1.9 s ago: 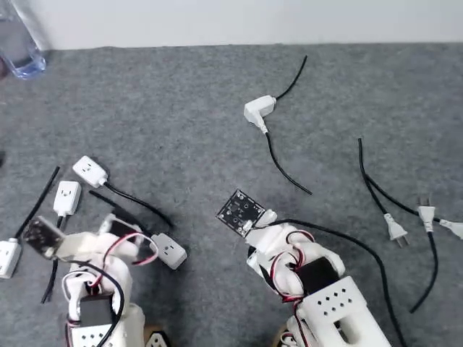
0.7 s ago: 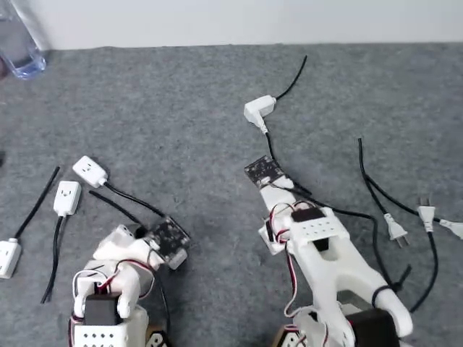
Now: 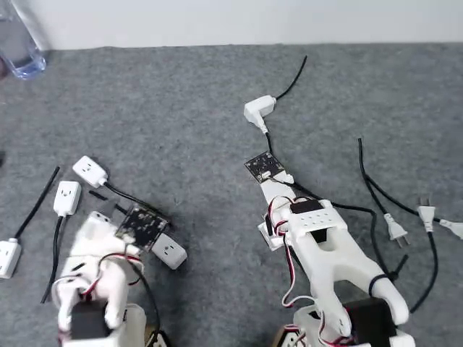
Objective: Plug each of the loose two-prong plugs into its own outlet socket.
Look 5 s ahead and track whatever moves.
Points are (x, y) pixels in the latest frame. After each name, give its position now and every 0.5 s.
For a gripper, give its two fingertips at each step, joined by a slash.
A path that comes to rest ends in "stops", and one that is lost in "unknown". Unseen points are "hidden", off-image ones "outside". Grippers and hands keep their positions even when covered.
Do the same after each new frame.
left gripper: (109, 201)/(120, 200) (122, 209)/(131, 221) (144, 232)/(145, 256) (148, 244)/(144, 275) (157, 245)/(148, 272) (166, 240)/(158, 265) (174, 236)/(168, 258) (183, 231)/(179, 250) (188, 217)/(192, 239) (191, 224)/(206, 254) (194, 230)/(219, 268)

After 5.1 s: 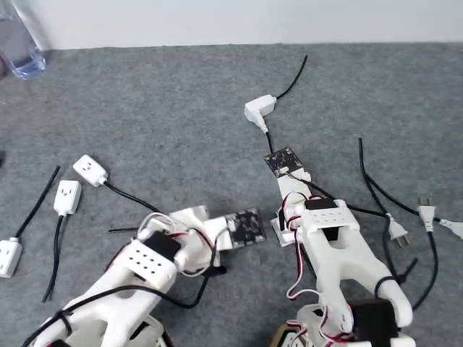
left gripper: (195, 231)/(221, 270) (197, 233)/(220, 279) (197, 233)/(217, 280) (199, 228)/(218, 271) (199, 221)/(214, 260) (200, 226)/(212, 270) (201, 224)/(212, 270) (203, 203)/(213, 241) (188, 202)/(207, 236) (170, 204)/(199, 234) (153, 206)/(192, 233)

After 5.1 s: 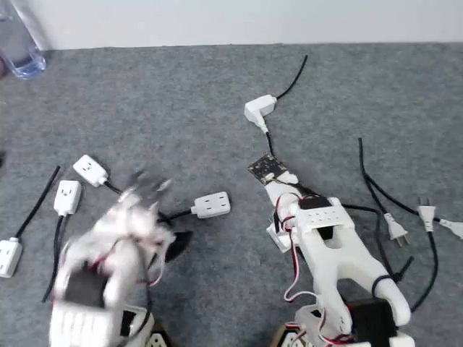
left gripper: (150, 206)/(191, 233) (128, 212)/(174, 210) (113, 207)/(162, 199) (116, 207)/(165, 201) (129, 210)/(177, 211) (143, 214)/(190, 220) (175, 201)/(199, 205) (204, 191)/(210, 195) (218, 198)/(224, 203) stops
right gripper: (313, 277)/(321, 272) (307, 274)/(315, 269) (302, 271)/(310, 264) (300, 269)/(308, 262) (299, 269)/(306, 262) (298, 268)/(305, 261) (279, 249)/(284, 241) (261, 232)/(265, 224) (249, 225)/(253, 217) (247, 220)/(252, 213) (247, 220)/(252, 213)

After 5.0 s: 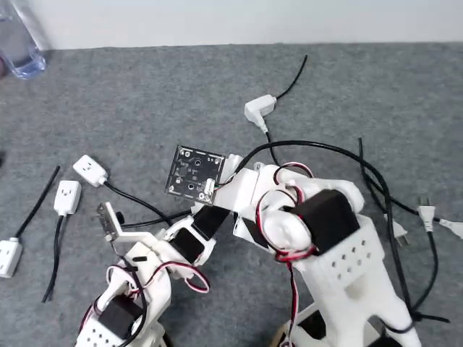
left gripper: (221, 197)/(226, 202) (223, 203)/(228, 207) (174, 157)/(179, 158) (159, 199)/(165, 202) (150, 202)/(156, 204) (151, 201)/(157, 203) stops
right gripper: (247, 220)/(252, 213) (241, 223)/(245, 215) (269, 216)/(272, 207) (242, 207)/(243, 195) (235, 210)/(234, 197) (221, 207)/(218, 194) (220, 208)/(218, 194) (221, 207)/(218, 194) (225, 206)/(223, 192) (230, 203)/(227, 190) (221, 199)/(219, 186)

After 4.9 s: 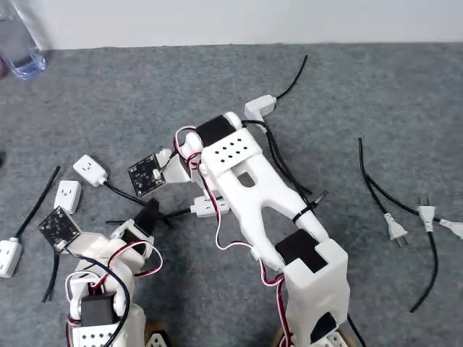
left gripper: (152, 198)/(158, 201) (152, 198)/(158, 201) (152, 198)/(158, 201) (152, 198)/(158, 201) (159, 187)/(165, 190) (204, 182)/(210, 186) (212, 182)/(218, 186) (201, 183)/(207, 187) (198, 183)/(203, 187) (190, 203)/(195, 207) (121, 205)/(127, 208)
right gripper: (222, 198)/(220, 186) (218, 202)/(216, 189) (218, 202)/(216, 189) (218, 202)/(217, 189) (202, 178)/(204, 167) (194, 157)/(197, 147) (184, 165)/(188, 155) (189, 174)/(192, 165) (189, 174)/(192, 165) (216, 178)/(218, 168) (229, 194)/(229, 183)

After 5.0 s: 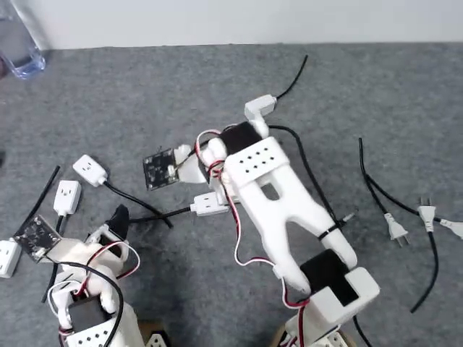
left gripper: (121, 205)/(127, 208) (121, 205)/(127, 208) (121, 205)/(127, 208) (121, 205)/(127, 208) (121, 205)/(127, 208) (122, 205)/(127, 208) (127, 204)/(133, 207) stops
right gripper: (229, 194)/(229, 183) (228, 199)/(227, 187) (221, 203)/(219, 190) (225, 203)/(222, 191) (233, 204)/(229, 192) (241, 208)/(237, 194) (239, 205)/(236, 192) (229, 204)/(224, 192) (221, 207)/(215, 194) (219, 199)/(214, 186) (217, 187)/(215, 175)

